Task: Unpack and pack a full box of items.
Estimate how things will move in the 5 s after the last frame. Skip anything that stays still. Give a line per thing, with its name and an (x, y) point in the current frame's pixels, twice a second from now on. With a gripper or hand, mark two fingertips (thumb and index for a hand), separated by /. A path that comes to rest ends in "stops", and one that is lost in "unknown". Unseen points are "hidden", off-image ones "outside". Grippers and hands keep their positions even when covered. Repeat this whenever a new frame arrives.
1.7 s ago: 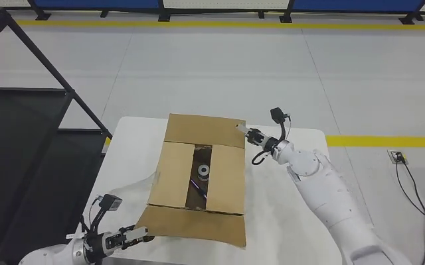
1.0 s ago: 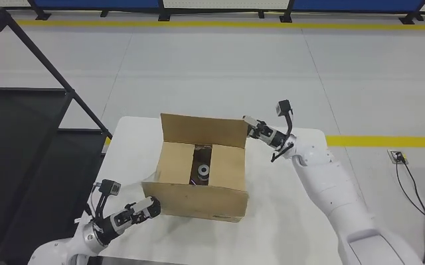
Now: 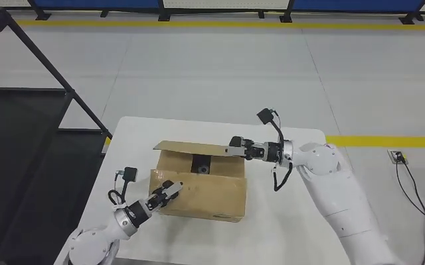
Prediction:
clear tape strip: (131, 187) (131, 187) (131, 187) (131, 187) (131, 187) (131, 187) (130, 186) (118, 176) (104, 164) (125, 156) (149, 149)
robot's left gripper: (174, 186)/(181, 183) (179, 178)/(190, 174) (177, 176)/(188, 171) (141, 166)/(145, 156) (126, 168)/(130, 156) (135, 200)/(129, 183) (140, 192)/(132, 170) (134, 173)/(119, 153) (123, 160)/(114, 145) (131, 154)/(131, 143) (155, 152)/(160, 142)
robot's right gripper: (227, 150)/(231, 144) (220, 161)/(226, 159) (224, 168)/(227, 170) (224, 168)/(228, 173) stops

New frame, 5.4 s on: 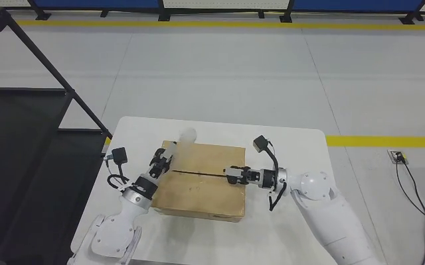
clear tape strip: (177, 151) (190, 176) stops
robot's left gripper: (166, 152)/(175, 143) (174, 153)/(184, 144) (169, 152)/(175, 143) (168, 164)/(175, 154) (171, 167)/(178, 156) (174, 169)/(181, 158) (173, 168)/(180, 157) (150, 167)/(150, 154) (128, 173)/(122, 159) (125, 176)/(117, 162) (130, 176)/(122, 162)
robot's right gripper: (225, 170)/(229, 174) (228, 170)/(231, 175) (230, 169)/(232, 175) (234, 170)/(235, 174) (245, 166)/(240, 166) (226, 155)/(224, 163) (210, 169)/(219, 176) (197, 168)/(209, 175) (173, 165)/(187, 175) (157, 166)/(171, 177) (161, 170)/(175, 178)

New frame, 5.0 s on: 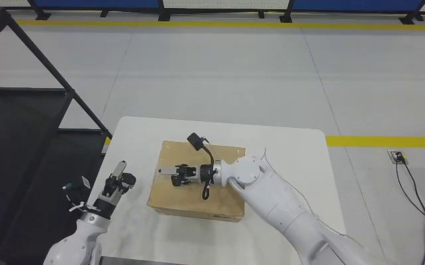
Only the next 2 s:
robot's left gripper: (130, 176)/(122, 162) (142, 172)/(138, 158) (148, 171)/(147, 156) stops
robot's right gripper: (161, 170)/(175, 178) (179, 170)/(190, 178) (198, 168)/(207, 177) (214, 167)/(222, 178) (233, 166)/(238, 176)

